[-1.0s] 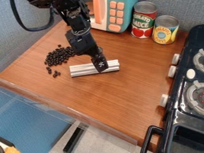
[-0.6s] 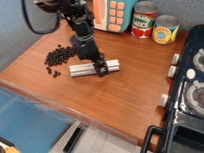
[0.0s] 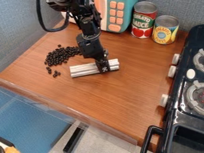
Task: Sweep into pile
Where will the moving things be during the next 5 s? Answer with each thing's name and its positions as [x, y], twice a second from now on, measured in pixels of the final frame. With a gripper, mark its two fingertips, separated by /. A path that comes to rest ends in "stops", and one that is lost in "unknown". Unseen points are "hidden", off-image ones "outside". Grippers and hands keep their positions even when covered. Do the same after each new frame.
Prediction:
silver aluminum bar: [95, 68] [89, 73] [82, 75] [80, 75] [69, 72] [63, 65] [59, 58] [58, 56] [58, 57] [74, 58] [92, 59]
black beans: [62, 57] [62, 57] [62, 57] [62, 57] [62, 57] [62, 55] [62, 52] stops
black robot gripper: [106, 72]/[104, 62] [99, 77]/[97, 67] [92, 79]/[90, 69] [90, 79]/[88, 69] [80, 75]/[77, 66] [73, 69]/[70, 59] [68, 62]/[66, 53] [67, 60]/[65, 51] [67, 61]/[65, 52] [83, 63]/[82, 53] [101, 65]/[101, 55]

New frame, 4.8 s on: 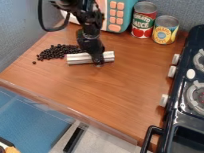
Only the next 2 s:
silver aluminum bar: [91, 58] [95, 60] [100, 63] [104, 69] [107, 73]
black robot gripper: [99, 64]/[99, 54] [103, 66]/[103, 56] [107, 70]/[108, 60] [111, 78]/[112, 67] [114, 84]/[116, 73]

